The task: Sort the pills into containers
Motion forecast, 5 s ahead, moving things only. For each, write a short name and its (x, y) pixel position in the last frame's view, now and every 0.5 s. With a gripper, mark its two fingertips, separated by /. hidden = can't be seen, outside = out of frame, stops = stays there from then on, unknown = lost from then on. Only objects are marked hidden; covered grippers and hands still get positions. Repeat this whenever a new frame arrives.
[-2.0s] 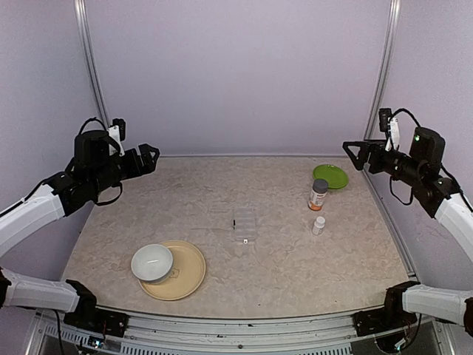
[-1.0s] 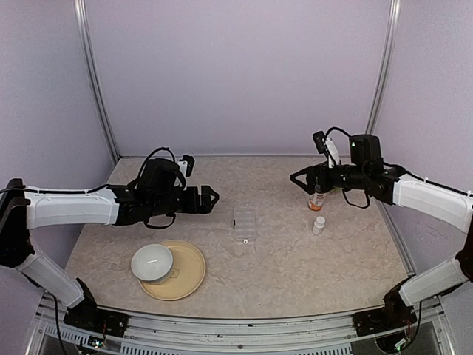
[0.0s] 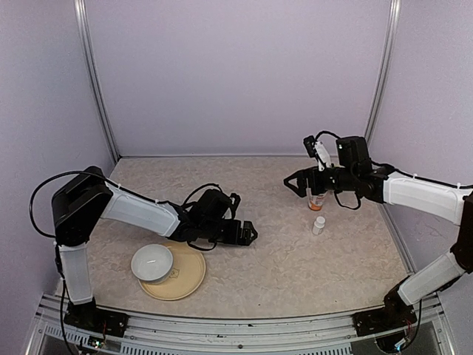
clear plastic pill organizer: (245, 225) hidden hidden (251, 221) (251, 221) (251, 221) (251, 221) (251, 221) (250, 220) (249, 204) (247, 187)
robot's left gripper: (231, 234)/(256, 235) (252, 236)/(276, 238) (254, 227)/(277, 230) (215, 204)/(240, 205) (199, 202)/(225, 201) (198, 205)/(224, 204) (198, 207)/(224, 205) (199, 208)/(224, 206) (199, 209)/(225, 207) (202, 210)/(227, 209) (222, 201)/(240, 201)
robot's right gripper: (285, 182)/(305, 175) (292, 175)/(314, 167) (292, 178)/(313, 166) (273, 194)/(290, 178) (259, 220)/(272, 201) (257, 227)/(269, 208) (257, 233)/(269, 215) (257, 233)/(268, 215) (258, 232)/(266, 218) (252, 216)/(261, 203) (252, 204)/(263, 194)

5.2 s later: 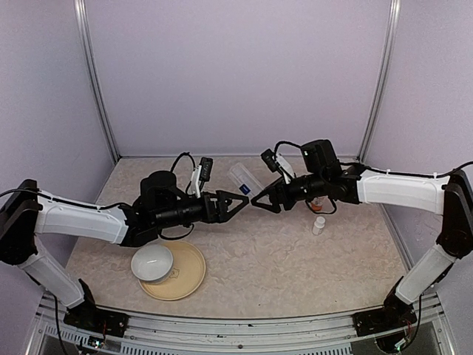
clear plastic pill organizer: (247, 182) (245, 182) (246, 178) (246, 179) (245, 181) (244, 181) (243, 182) (243, 183) (242, 186) (243, 200) (245, 207)
robot's left gripper: (231, 199)/(247, 199) (242, 196)/(252, 195) (245, 194)/(249, 192) (243, 194)/(245, 193) (241, 192)/(244, 191) (241, 192)/(244, 190) (243, 196)/(245, 194) (241, 195)/(244, 194) (241, 195)/(242, 195) (251, 197)/(247, 200) (228, 183)/(228, 187)
robot's right gripper: (252, 203)/(263, 194) (251, 204)/(260, 197) (251, 201)/(259, 195) (252, 203)/(260, 197) (251, 203)/(258, 197) (250, 204)/(256, 198) (248, 204)/(256, 199) (249, 206)/(256, 200) (248, 207)/(255, 202) (248, 218)/(256, 213) (252, 218)/(262, 211)

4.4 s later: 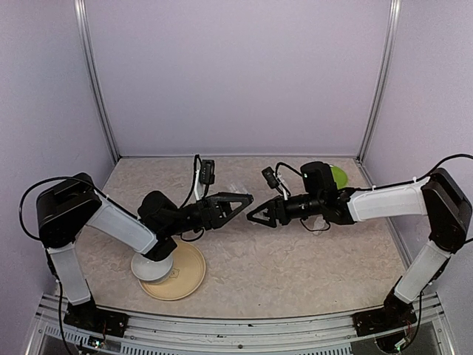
clear plastic pill organizer: (242, 199) (245, 206) (248, 214) (248, 220) (246, 230) (245, 232) (245, 233) (245, 235) (245, 235) (241, 239) (239, 242)
robot's left gripper: (251, 197)/(247, 201) (231, 183)/(229, 188) (222, 188)/(235, 199) (241, 190)/(249, 213) (247, 212)/(250, 228) (246, 225)/(248, 235) (247, 228)/(248, 234) (247, 231)/(247, 233) (247, 232)/(247, 232) (245, 237)/(245, 237) (247, 228)/(247, 228)
robot's right gripper: (248, 217)/(256, 213) (251, 218)/(261, 212) (255, 231)/(264, 222) (256, 236)/(263, 225) (255, 244)/(260, 232) (254, 245)/(258, 233) (254, 247)/(258, 235) (254, 248)/(258, 235) (254, 248)/(258, 235) (253, 249)/(261, 230) (257, 235)/(271, 215)

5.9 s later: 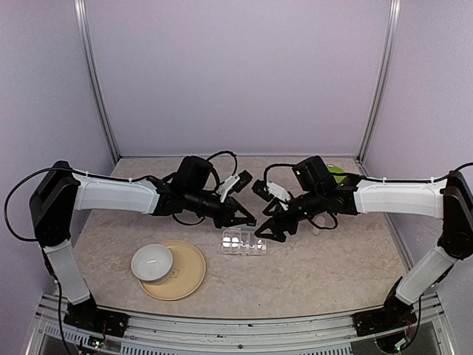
clear plastic pill organizer: (244, 240) (247, 240) (246, 239) (246, 237) (248, 241) (251, 247) stops
robot's left gripper: (252, 220)/(252, 220) (254, 219)/(254, 219) (254, 220)/(254, 220) (254, 221)/(254, 221) (255, 223)/(255, 223) (255, 221)/(255, 222) (252, 217)/(254, 223) (237, 215)/(250, 227) (231, 217)/(248, 231) (229, 217)/(247, 230) (225, 219)/(242, 229)
robot's right gripper: (256, 235)/(264, 214) (256, 235)/(263, 217) (256, 235)/(261, 222) (255, 237)/(259, 224) (254, 239)/(259, 221) (254, 236)/(258, 222) (254, 234)/(257, 223) (255, 242)/(261, 227) (264, 262)/(269, 249) (262, 267)/(267, 256) (262, 268)/(266, 257)

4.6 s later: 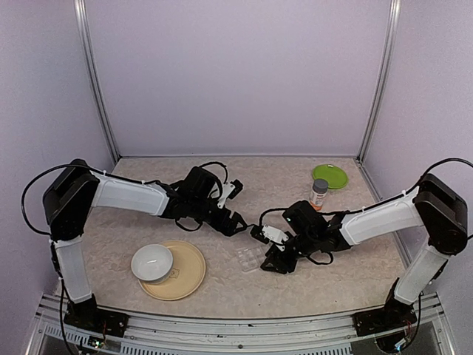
clear plastic pill organizer: (255, 248) (253, 250) (253, 249) (253, 248) (253, 248) (254, 246) (254, 238) (249, 225) (251, 220) stops
robot's left gripper: (228, 216)/(246, 228) (224, 223)/(240, 232) (224, 223)/(240, 232) (224, 222)/(241, 233) (225, 216)/(243, 228) (213, 197)/(235, 207) (199, 193)/(224, 201) (195, 193)/(220, 200) (193, 192)/(220, 199) (218, 205)/(244, 214) (231, 219)/(253, 225)
robot's right gripper: (262, 268)/(267, 257) (262, 268)/(266, 258) (262, 268)/(266, 258) (261, 268)/(266, 258) (261, 268)/(265, 257) (252, 257)/(258, 247) (244, 248)/(251, 238) (239, 230)/(246, 220) (247, 223)/(255, 209) (275, 219)/(297, 201) (292, 218)/(318, 208)

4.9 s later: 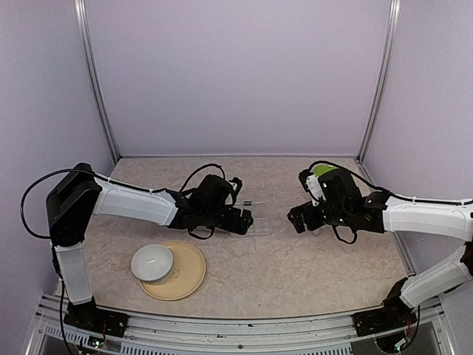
small white pill bottle: (319, 226) (319, 226) (319, 226) (319, 226) hidden hidden (318, 225) (296, 236) (279, 251) stops
robot's left gripper: (227, 214)/(252, 222) (238, 224)/(253, 230) (239, 225)/(252, 230) (238, 221)/(253, 227) (240, 211)/(259, 219) (236, 212)/(259, 221) (235, 214)/(258, 223) (231, 215)/(255, 224) (228, 211)/(255, 220) (246, 209)/(271, 221) (272, 231)/(289, 249)
robot's right gripper: (289, 216)/(315, 205) (293, 218)/(319, 209) (295, 215)/(322, 206) (299, 216)/(326, 208) (313, 220)/(339, 217) (314, 229)/(334, 228) (313, 228)/(322, 227) (287, 243)/(294, 239) (270, 261)/(281, 249) (277, 241)/(297, 221) (313, 215)/(338, 208)

